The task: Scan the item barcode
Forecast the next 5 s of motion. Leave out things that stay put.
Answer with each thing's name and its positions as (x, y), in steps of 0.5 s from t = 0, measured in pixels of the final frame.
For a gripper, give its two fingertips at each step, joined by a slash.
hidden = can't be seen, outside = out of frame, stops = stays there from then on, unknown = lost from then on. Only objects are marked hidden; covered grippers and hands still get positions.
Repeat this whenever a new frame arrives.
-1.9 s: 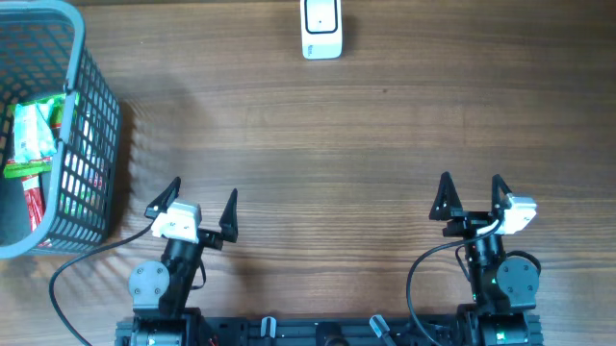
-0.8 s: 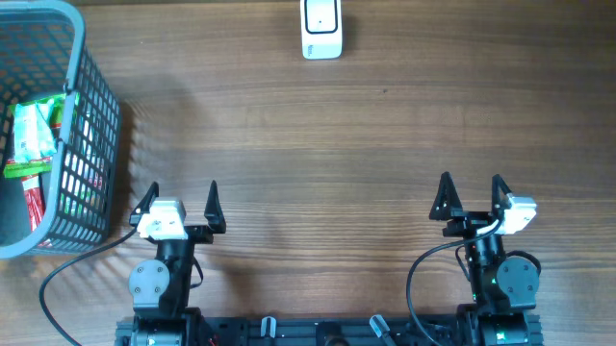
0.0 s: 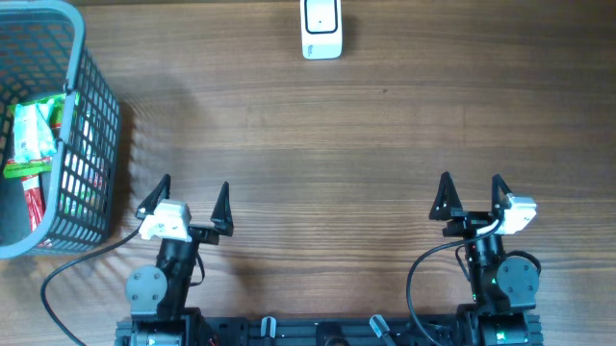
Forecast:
robot's left gripper: (171, 176)/(223, 182) (140, 168)/(202, 177) (85, 95)/(159, 90) outside/(37, 96) outside/(49, 127) (24, 178)/(68, 146) (43, 167)/(85, 142) (46, 172)/(92, 158) (64, 188)/(107, 174) (68, 183)/(98, 173) outside/(7, 99)

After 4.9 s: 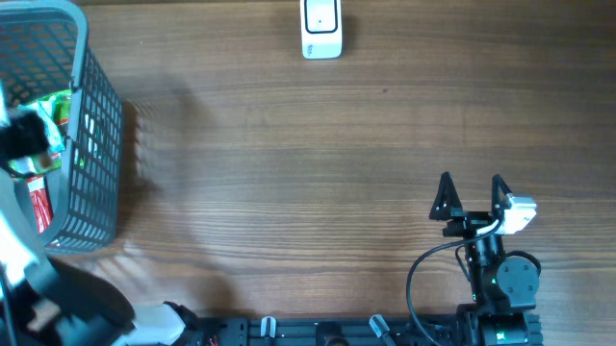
green and white noodle cup: hidden hidden (241, 114) (298, 141) (355, 168) stops
robot's left gripper: outside/(39, 124) outside (196, 92)/(226, 88) (317, 139)/(341, 140) (340, 158)/(382, 164) (338, 145)/(381, 153) (293, 97)/(342, 99) (53, 41)/(106, 10) outside/(12, 91) (11, 149)/(55, 124) (25, 141)/(69, 121)

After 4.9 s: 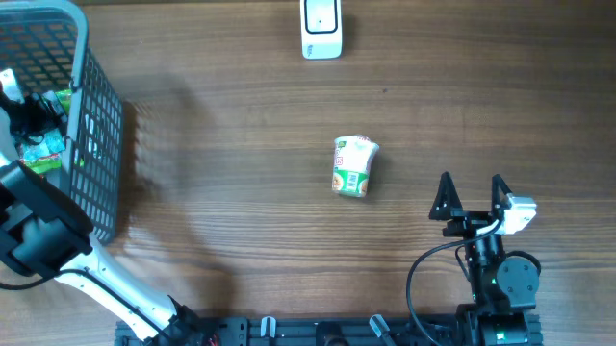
green snack bag: (44, 134) (46, 133) (46, 135) hidden hidden (185, 95) (285, 155) (293, 161) stops
light teal wipes packet: (39, 131) (41, 130) (39, 124) hidden hidden (150, 65) hidden hidden (241, 135) stops
robot's left gripper: (21, 139)/(66, 118) (34, 149)/(78, 132) (45, 146)/(57, 141) outside outside (201, 90)/(212, 89) (273, 153)/(294, 153) (265, 136)/(312, 137) (292, 131)/(294, 131) (310, 168)/(318, 169) (257, 103)/(257, 103)

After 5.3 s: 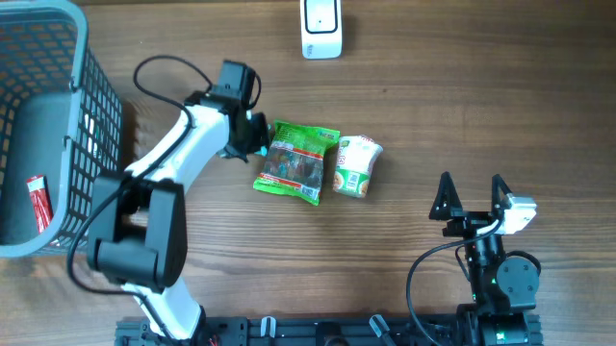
light teal wipes packet: (239, 140) (234, 130) (235, 135) (235, 135) (233, 140) (232, 150) (230, 161) stops
robot's left gripper: (255, 146)/(255, 146) (252, 136)/(252, 136) (243, 134)/(243, 134) (237, 117)/(243, 115) (239, 122)/(245, 120) (215, 120)/(243, 114) (12, 31)/outside outside/(33, 86) (63, 147)/(97, 125) (93, 144)/(105, 136) (49, 115)/(59, 109)

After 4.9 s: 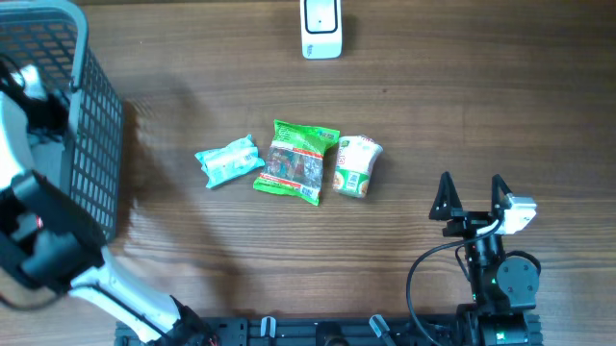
small green and white box: hidden hidden (214, 251) (215, 265) stops
red stick sachet: (42, 210) (42, 210) (42, 210) (42, 210) (42, 210) (42, 210) (50, 207) (83, 186) (130, 156) (177, 125) (242, 156)
robot's left gripper: (64, 124)/(73, 118) (25, 62)/(40, 54) (226, 125)/(240, 125) (180, 97)/(234, 87) outside/(3, 94) (12, 213)/(51, 176) (49, 203)/(63, 191) (64, 174)/(64, 174) outside (139, 89)/(139, 89) (261, 164)/(262, 164)

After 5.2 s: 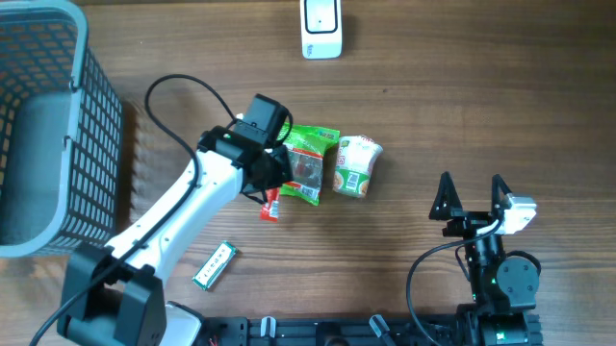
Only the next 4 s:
small green and white box: (215, 265) (215, 265) (215, 265) (215, 265) (215, 265) (215, 265) (215, 265) hidden (223, 221)
robot's left gripper: (275, 176)/(276, 176) (235, 205)/(276, 195) (211, 246)/(258, 234) (212, 254)/(253, 245) (212, 268)/(256, 250) (220, 279)/(249, 241) (220, 285)/(237, 242) (211, 255)/(222, 217) (210, 226)/(224, 200)

